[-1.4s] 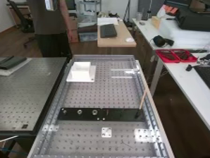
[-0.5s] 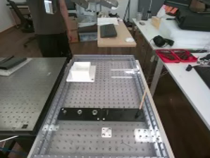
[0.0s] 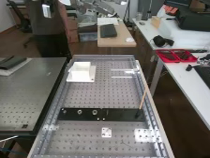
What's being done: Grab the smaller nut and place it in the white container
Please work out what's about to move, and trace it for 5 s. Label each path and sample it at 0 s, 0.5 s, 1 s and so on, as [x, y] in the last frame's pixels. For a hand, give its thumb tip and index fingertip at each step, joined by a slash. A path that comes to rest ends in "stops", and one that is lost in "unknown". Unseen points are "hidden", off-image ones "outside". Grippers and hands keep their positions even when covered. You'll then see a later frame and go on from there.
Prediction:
five-fingered robot hand: [83, 12]/[110, 4] [79, 33]/[104, 25] [74, 54]/[98, 46] [69, 75]/[91, 66] [63, 92]/[80, 83] [60, 102]/[70, 94] [62, 106]/[69, 99] [62, 108]/[69, 102] [62, 112]/[69, 106] [62, 112]/[69, 107] [62, 112]/[68, 108]
human hand, in dark glove on the left: outside outside outside [36, 20]/[44, 15] [34, 26]/[41, 22] [34, 31]/[40, 27] [34, 33]/[40, 30] [34, 34]/[41, 31] [35, 38]/[42, 34] [36, 39]/[43, 35] [36, 40]/[43, 36]
human hand, bare on the right: [68, 39]/[70, 43] outside outside outside [50, 45]/[53, 47] stops

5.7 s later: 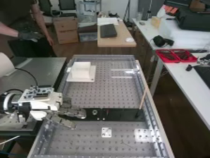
five-fingered robot hand: [62, 113]/[68, 110] [63, 113]/[67, 111] [63, 114]/[67, 111] [63, 114]/[67, 111] [63, 114]/[67, 111] [63, 113]/[67, 111] [65, 108]/[69, 106] [69, 94]/[72, 92] [76, 74]/[80, 73] [81, 66]/[84, 64] [82, 63]/[85, 61]
human hand, in dark glove on the left: [36, 41]/[43, 37] [36, 41]/[43, 37] [36, 41]/[44, 38] [37, 41]/[44, 38] [37, 41]/[44, 38] [37, 41]/[44, 37] [38, 38]/[44, 34] [41, 29]/[48, 25] [48, 24]/[54, 20] [51, 22]/[59, 17] [53, 22]/[59, 18]

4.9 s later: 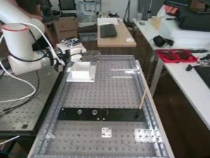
five-fingered robot hand: [82, 62]/[85, 61] [83, 63]/[86, 62] [84, 64]/[89, 63] [86, 61]/[95, 58] [91, 52]/[106, 45] [100, 39]/[125, 29] [107, 36]/[135, 23] [109, 35]/[138, 21] [107, 35]/[134, 22] [103, 34]/[131, 20] [97, 33]/[124, 18]

